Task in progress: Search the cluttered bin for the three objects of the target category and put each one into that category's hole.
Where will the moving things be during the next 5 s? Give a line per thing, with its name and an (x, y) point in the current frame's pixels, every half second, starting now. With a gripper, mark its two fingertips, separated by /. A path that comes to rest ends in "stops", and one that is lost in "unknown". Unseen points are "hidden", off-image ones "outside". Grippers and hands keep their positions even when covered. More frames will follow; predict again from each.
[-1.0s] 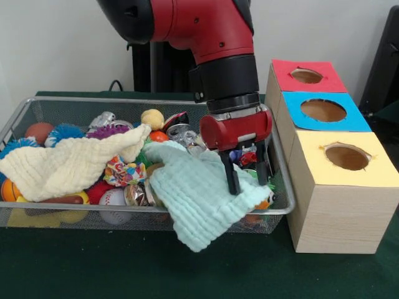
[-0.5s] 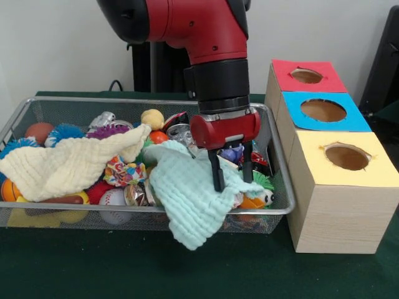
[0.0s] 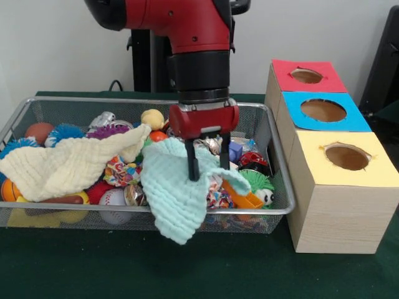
mint green cloth: (184, 185) (172, 179) (175, 184) stops
gripper: (216, 172)/(195, 177) (185, 141)/(163, 144) (192, 104)/(171, 105) (224, 83)/(205, 84) (261, 90)/(246, 91) (262, 109)/(245, 111) (242, 116)/(226, 118) (237, 119)/(220, 121) (246, 133)/(229, 135) (245, 137)/(229, 140) (245, 140)/(229, 142)

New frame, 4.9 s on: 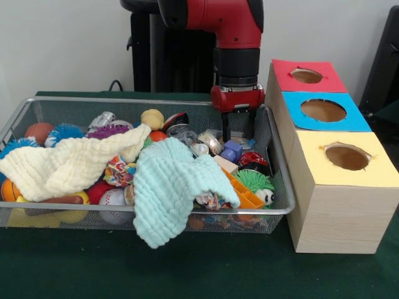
mint green cloth: (176, 186) (176, 186) (176, 186) (175, 186) (175, 186) (175, 186) (175, 186) (175, 186) (175, 186) (175, 184) (173, 178)
crushed clear plastic bottle: (244, 148) (247, 149) (250, 147) (251, 145) (252, 144) (254, 143) (256, 142) (258, 143) (258, 143) (257, 140) (257, 131)
gripper: (245, 139)/(228, 142) (247, 144)/(230, 147) (246, 147)/(230, 149) (245, 155)/(227, 158) (247, 158)/(229, 162) (253, 153)/(235, 157) (257, 137)/(239, 141) (256, 135)/(252, 136) (256, 136)/(252, 137) (253, 130)/(248, 131) (252, 119)/(247, 120)

